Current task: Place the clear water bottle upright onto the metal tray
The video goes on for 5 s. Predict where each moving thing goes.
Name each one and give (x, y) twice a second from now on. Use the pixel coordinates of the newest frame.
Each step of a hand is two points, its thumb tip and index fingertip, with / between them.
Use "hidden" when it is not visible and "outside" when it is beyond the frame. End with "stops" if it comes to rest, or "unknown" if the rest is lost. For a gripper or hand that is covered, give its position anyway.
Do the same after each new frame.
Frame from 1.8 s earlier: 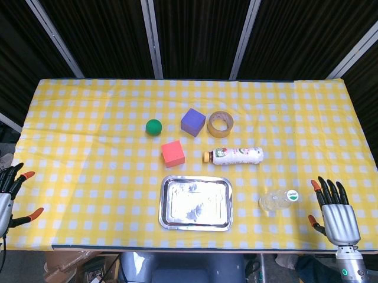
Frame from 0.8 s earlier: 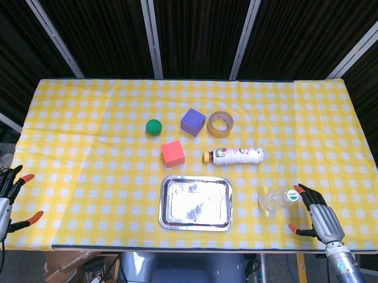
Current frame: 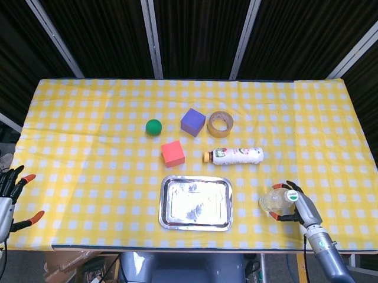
clear water bottle: (277, 200) (276, 199) (258, 201) (227, 210) (227, 200) (234, 190) (234, 208) (233, 206) (256, 194) (242, 205) (261, 198)
left robot hand: (44, 212)/(36, 175) (45, 212)/(38, 176) (41, 210)/(32, 174) (34, 208)/(21, 172) (33, 209)/(21, 172) (35, 209)/(23, 173) (37, 210)/(27, 174) (38, 210)/(28, 174) (38, 210)/(27, 174) (39, 209)/(29, 174) (41, 209)/(31, 174)
right robot hand: (270, 212)/(272, 187) (266, 210)/(270, 188) (251, 212)/(253, 190) (223, 222)/(226, 197) (224, 213)/(227, 186) (232, 204)/(233, 176) (231, 223)/(235, 193) (229, 222)/(232, 192) (252, 210)/(253, 178) (235, 222)/(236, 192) (250, 212)/(252, 188)

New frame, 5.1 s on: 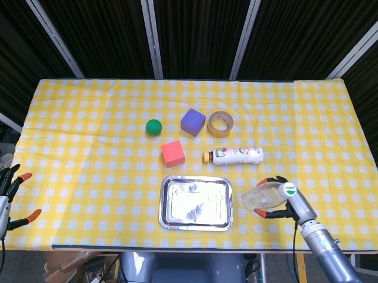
clear water bottle: (266, 196) (299, 197) (239, 211) (252, 200) (255, 208) (224, 211) (206, 206) (207, 204) (205, 209) (204, 212) (205, 213)
right robot hand: (255, 209)/(257, 186) (286, 210)/(290, 187) (232, 225)/(231, 199) (244, 213)/(248, 188) (248, 221)/(250, 196) (218, 224)/(218, 200) (200, 218)/(202, 195) (202, 215)/(204, 192) (200, 221)/(202, 198) (202, 224)/(201, 200) (223, 226)/(220, 200)

